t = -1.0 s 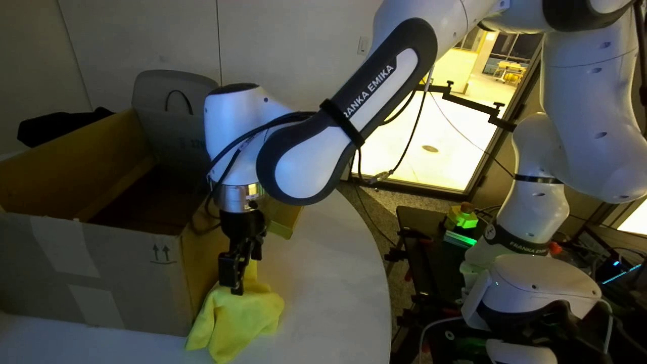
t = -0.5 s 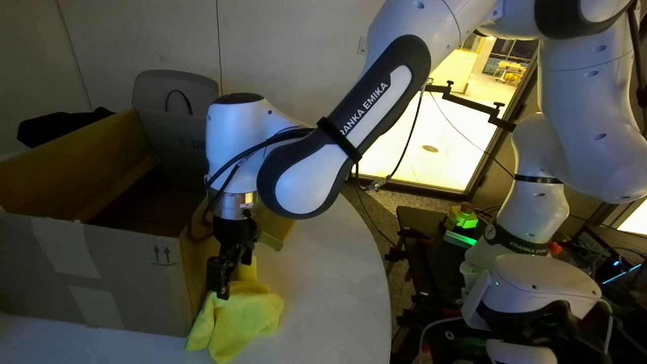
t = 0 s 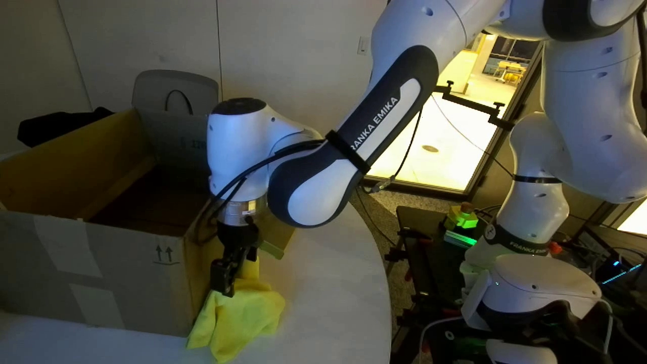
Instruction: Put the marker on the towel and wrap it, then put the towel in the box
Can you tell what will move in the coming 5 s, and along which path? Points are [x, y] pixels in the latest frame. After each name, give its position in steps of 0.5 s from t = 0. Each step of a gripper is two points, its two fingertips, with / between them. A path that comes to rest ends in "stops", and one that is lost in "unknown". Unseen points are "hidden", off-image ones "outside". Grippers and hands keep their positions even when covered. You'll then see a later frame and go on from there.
yellow towel: [237, 312] [237, 312] [237, 312] [237, 312] [236, 311] [236, 306] [241, 297] [245, 274] [241, 195] [227, 127] [168, 150]
gripper: [250, 260]/[229, 292] [275, 261]/[255, 297] [280, 275]/[258, 313] [274, 289]/[253, 324] [273, 296]/[250, 329] [267, 296]/[245, 322] [256, 301]/[248, 310] [274, 277]/[270, 282] [280, 206]/[277, 209] [256, 139]/[251, 141] [205, 155]/[199, 158]

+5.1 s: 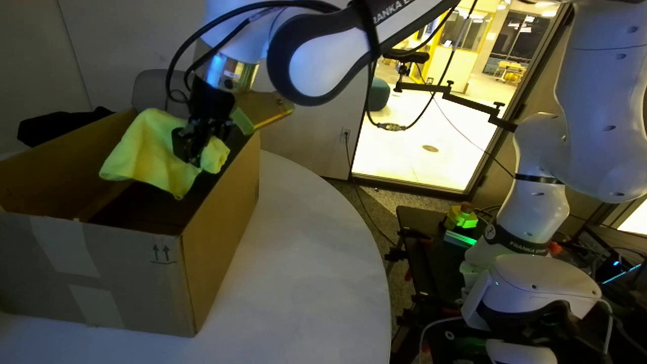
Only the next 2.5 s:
yellow towel: [160, 153] [156, 212] [160, 244] stops
gripper: [201, 161]/[195, 165] [195, 175]/[175, 186] [211, 137]/[182, 151] [280, 118]/[264, 130] [354, 125]/[348, 137] [384, 136]/[384, 149]

